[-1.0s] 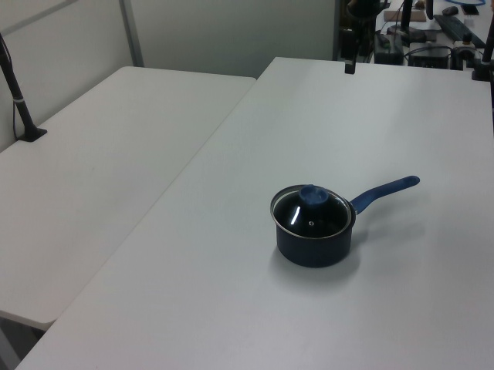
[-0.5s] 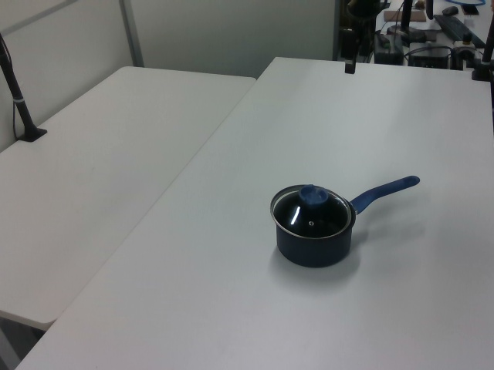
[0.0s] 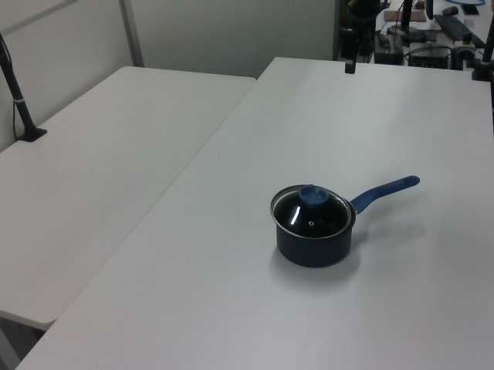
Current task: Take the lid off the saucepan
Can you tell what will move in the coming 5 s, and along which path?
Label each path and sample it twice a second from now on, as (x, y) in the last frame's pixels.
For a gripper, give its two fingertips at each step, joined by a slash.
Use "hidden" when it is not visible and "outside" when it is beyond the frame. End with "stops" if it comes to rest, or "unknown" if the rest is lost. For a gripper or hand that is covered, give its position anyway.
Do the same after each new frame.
glass lid with blue knob: (311, 210) (311, 210) (311, 210) (311, 210) (311, 210) (310, 211) (310, 199) (315, 165) (328, 148) (340, 162) (343, 169)
gripper: (364, 57)/(351, 74) (362, 60)/(351, 77) (344, 100)/(338, 118) (330, 149)/(323, 172) (319, 185)/(309, 210) (316, 193)/(310, 210) (313, 183)/(307, 198) (319, 144)/(312, 158) (335, 128)/(329, 139) (345, 148)/(340, 161) (347, 154)/(343, 166)

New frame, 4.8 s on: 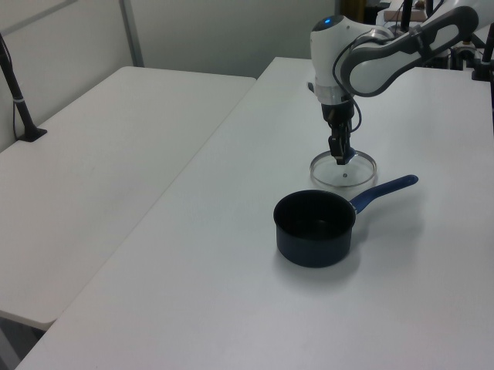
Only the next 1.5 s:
gripper: (347, 152)/(342, 165) (346, 148)/(340, 164) (343, 129)/(335, 149) (361, 77)/(348, 96)

